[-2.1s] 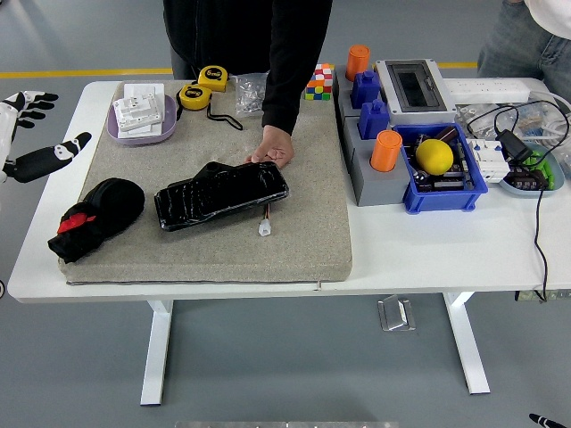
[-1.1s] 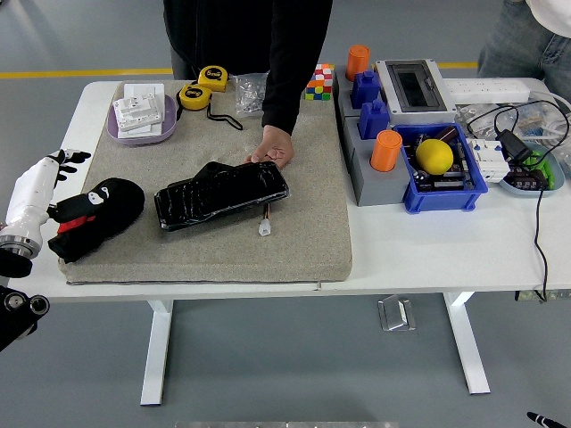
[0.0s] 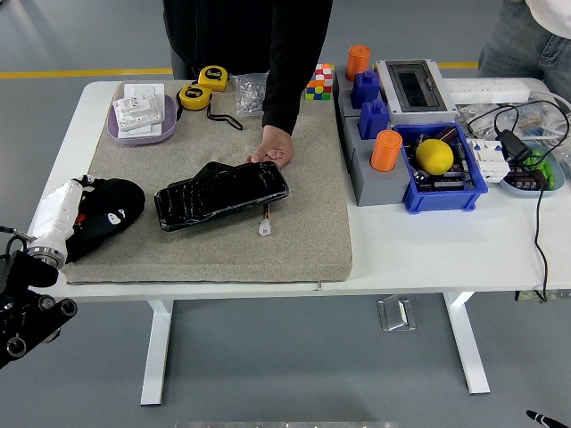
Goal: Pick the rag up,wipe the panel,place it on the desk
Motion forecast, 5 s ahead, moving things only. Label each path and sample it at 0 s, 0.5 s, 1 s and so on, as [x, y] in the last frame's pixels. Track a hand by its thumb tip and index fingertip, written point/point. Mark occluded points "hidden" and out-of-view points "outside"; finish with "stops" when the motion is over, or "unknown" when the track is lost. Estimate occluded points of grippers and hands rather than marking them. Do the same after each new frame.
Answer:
black rag with red band: [96, 218] [95, 218] [99, 219] [101, 218] [99, 213] [98, 198] [110, 193] [132, 201] [160, 205] [184, 202] [206, 195]
left robot hand: [131, 209]/[104, 184] [122, 214]/[93, 194] [127, 214]/[96, 195] [128, 214]/[99, 194] [124, 207]/[97, 188] [122, 192]/[95, 172] [133, 187]/[106, 165] [156, 198]/[132, 173] [185, 203]/[164, 176] [209, 200]/[191, 171] [230, 193]/[215, 164]
right robot hand: [542, 426]/[526, 412] [542, 426]/[526, 417] [543, 426]/[527, 417] [544, 426]/[528, 416] [544, 426]/[528, 416] [546, 426]/[530, 416] [549, 426]/[533, 419] [551, 426]/[535, 420] [552, 426]/[536, 421] [555, 426]/[538, 419] [557, 426]/[541, 417]

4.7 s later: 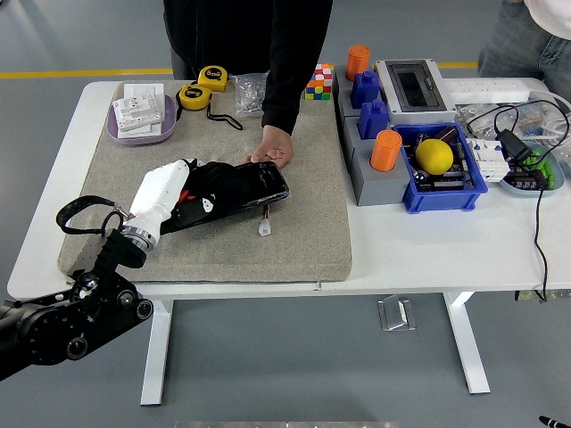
black rag with red band: [195, 199] [212, 193] [224, 195] [231, 197] [233, 193] [231, 193] [219, 192] [200, 190] [179, 193] [158, 198] [152, 201]
glossy black panel: [221, 197] [221, 196] [221, 196] [221, 198] [218, 203] [217, 205] [216, 206] stops
left robot hand: [220, 197]/[203, 169] [236, 190]/[222, 161] [249, 193]/[236, 164] [255, 194]/[243, 166] [256, 190]/[244, 162] [254, 189]/[242, 162] [242, 188]/[230, 161] [223, 186]/[209, 159] [202, 189]/[188, 163] [181, 196]/[166, 170] [175, 200]/[160, 174]
human hand: [252, 161]/[244, 165] [252, 161]/[244, 165] [252, 161]/[244, 165] [253, 162]/[244, 166] [249, 167]/[241, 169] [248, 169]/[240, 171] stops
right robot hand: [556, 426]/[540, 418] [558, 426]/[542, 416] [557, 426]/[541, 412] [556, 426]/[540, 412] [555, 426]/[539, 413] [554, 426]/[538, 413] [556, 426]/[540, 416] [560, 426]/[544, 419] [563, 426]/[547, 421] stops

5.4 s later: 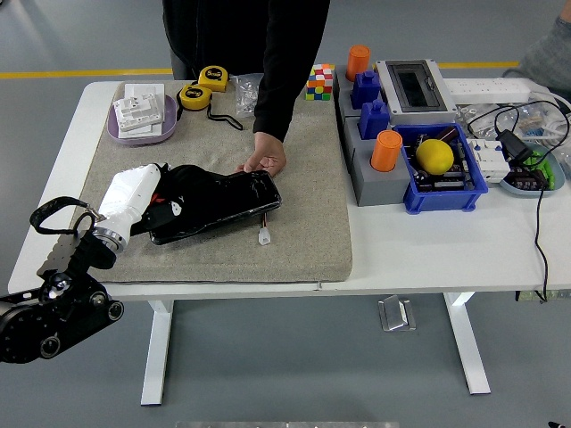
black rag with red band: [165, 202] [193, 199] [219, 199] [234, 197] [236, 194] [225, 194] [201, 193] [177, 196] [157, 199] [154, 202] [178, 201]
left robot hand: [188, 200]/[174, 173] [217, 198]/[203, 170] [242, 197]/[231, 169] [257, 195]/[248, 167] [258, 192]/[249, 165] [247, 191]/[238, 164] [224, 191]/[214, 164] [200, 194]/[189, 167] [179, 199]/[168, 172] [178, 202]/[166, 175] [202, 200]/[192, 173]

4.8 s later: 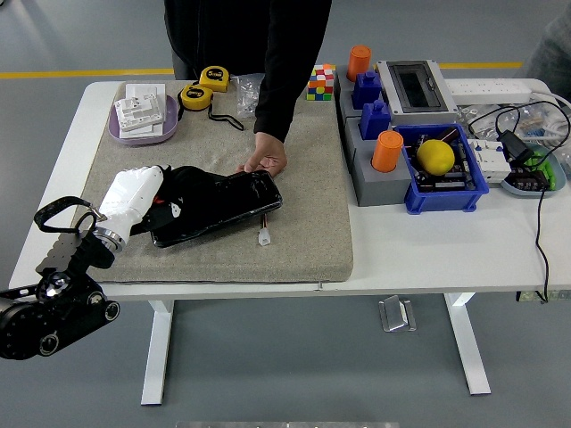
black rag with red band: [165, 202] [196, 199] [216, 200] [236, 204] [238, 199] [231, 198] [207, 196] [181, 198] [149, 200] [119, 200] [87, 206]
left robot hand: [188, 202]/[178, 175] [219, 198]/[210, 170] [239, 199]/[232, 171] [259, 205]/[252, 177] [261, 199]/[254, 171] [254, 197]/[246, 169] [230, 195]/[222, 168] [204, 197]/[195, 170] [171, 199]/[161, 173] [140, 199]/[129, 172] [109, 204]/[94, 179]

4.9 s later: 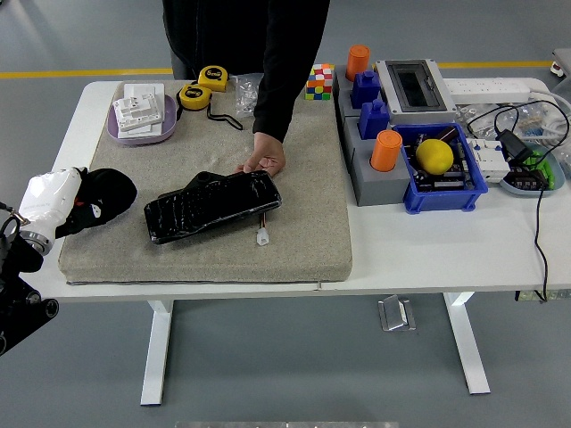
black rag with red band: [87, 204] [86, 212] [92, 213] [92, 213] [91, 214] [91, 215] stops
left robot hand: [109, 202]/[95, 177] [109, 212]/[91, 188] [116, 212]/[97, 188] [117, 210]/[98, 182] [118, 210]/[100, 182] [123, 210]/[103, 182] [123, 201]/[99, 171] [124, 171]/[96, 143] [111, 123]/[78, 92] [86, 85]/[49, 50] [71, 67]/[32, 27]

